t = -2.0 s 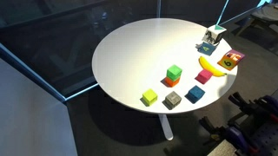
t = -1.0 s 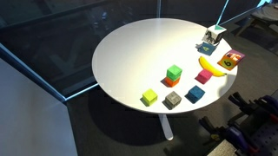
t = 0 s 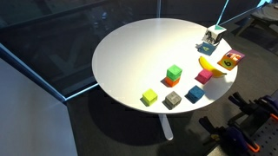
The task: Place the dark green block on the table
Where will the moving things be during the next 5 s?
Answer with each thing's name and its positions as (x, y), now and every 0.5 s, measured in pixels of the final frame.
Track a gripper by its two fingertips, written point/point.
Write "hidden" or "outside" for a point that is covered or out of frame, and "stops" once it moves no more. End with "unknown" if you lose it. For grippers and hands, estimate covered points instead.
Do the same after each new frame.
gripper: outside outside/(273, 32) (265, 31)/(248, 37) (260, 30)/(244, 36) (257, 30)/(240, 36) (241, 28)/(227, 34) (229, 28)/(216, 36) (218, 34)/(207, 43) (214, 38)/(204, 48) (214, 38)/(204, 48) (210, 43)/(201, 53)

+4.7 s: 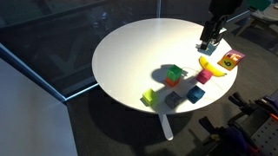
dark green block: (174, 72) (174, 72) (174, 72) (174, 72) (174, 72) (174, 72) (174, 73) (174, 73) (173, 72) (175, 69) (181, 62)
gripper: (214, 39)/(204, 49) (207, 45)/(197, 55) (195, 49)/(185, 59) (187, 54)/(176, 64) (182, 59)/(171, 67) (180, 63)/(169, 71) (180, 64)/(169, 73) (178, 67)/(169, 74) (176, 68)/(170, 73) (178, 64)/(172, 69) (184, 56)/(177, 62)

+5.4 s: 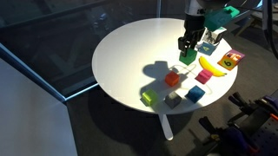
dark green block: (188, 56) (190, 59) (186, 61) (181, 62) (177, 63) (175, 64) stops
gripper: (191, 52)/(184, 56) (193, 55)/(186, 59) (190, 58)/(183, 62) (186, 58)/(180, 62) (179, 59)/(173, 62) (176, 59)/(170, 62) (176, 60)/(170, 64) (178, 58)/(168, 63) (177, 52)/(166, 58) (181, 48)/(169, 54) (192, 51)/(179, 59)

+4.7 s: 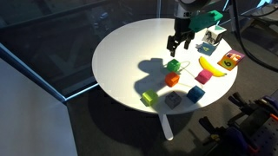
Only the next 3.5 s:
gripper: (186, 49)/(173, 56) (197, 53)/(185, 61) (211, 52)/(198, 61) (222, 45)/(206, 55) (228, 39)/(210, 48) (234, 37)/(215, 46) stops

